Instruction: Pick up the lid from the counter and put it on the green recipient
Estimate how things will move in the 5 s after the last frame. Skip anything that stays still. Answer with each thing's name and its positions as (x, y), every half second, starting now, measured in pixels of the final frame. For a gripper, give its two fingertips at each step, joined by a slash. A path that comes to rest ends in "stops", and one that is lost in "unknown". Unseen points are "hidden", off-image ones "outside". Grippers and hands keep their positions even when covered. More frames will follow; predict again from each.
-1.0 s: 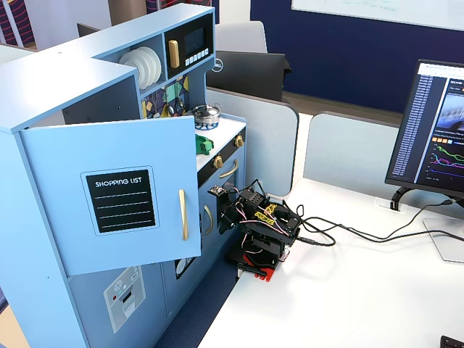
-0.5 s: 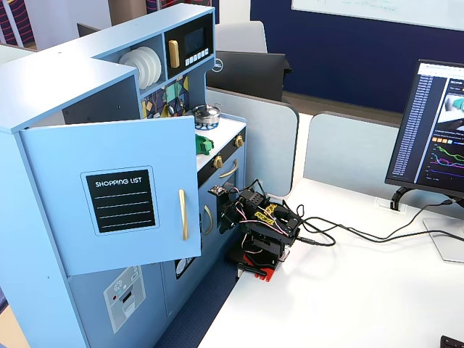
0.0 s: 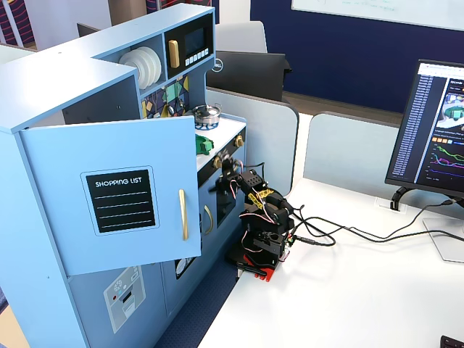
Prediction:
green lid: (191, 143) (191, 143) (191, 143) (191, 143) (189, 139) (184, 126) (177, 115) hidden hidden hidden hidden
black robot gripper: (209, 191)/(212, 189) (199, 154)/(211, 152) (196, 152)/(213, 144) (194, 149)/(207, 142) (193, 146)/(202, 141) (190, 132)/(198, 127) (188, 121)/(194, 116) (176, 128)/(183, 123) (170, 133)/(177, 128) (168, 136)/(174, 131) (166, 139)/(177, 132)

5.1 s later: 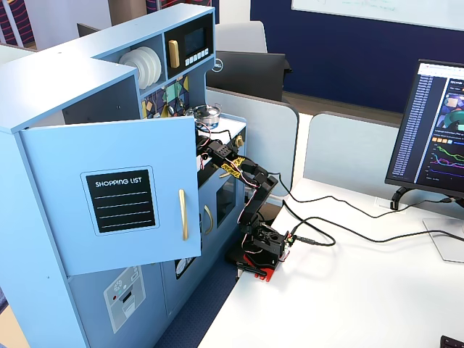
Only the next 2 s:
black robot gripper: (166, 140)/(178, 132) (174, 137)/(185, 128) (181, 133)/(191, 124) (203, 189)/(210, 183) (215, 226)/(218, 224)

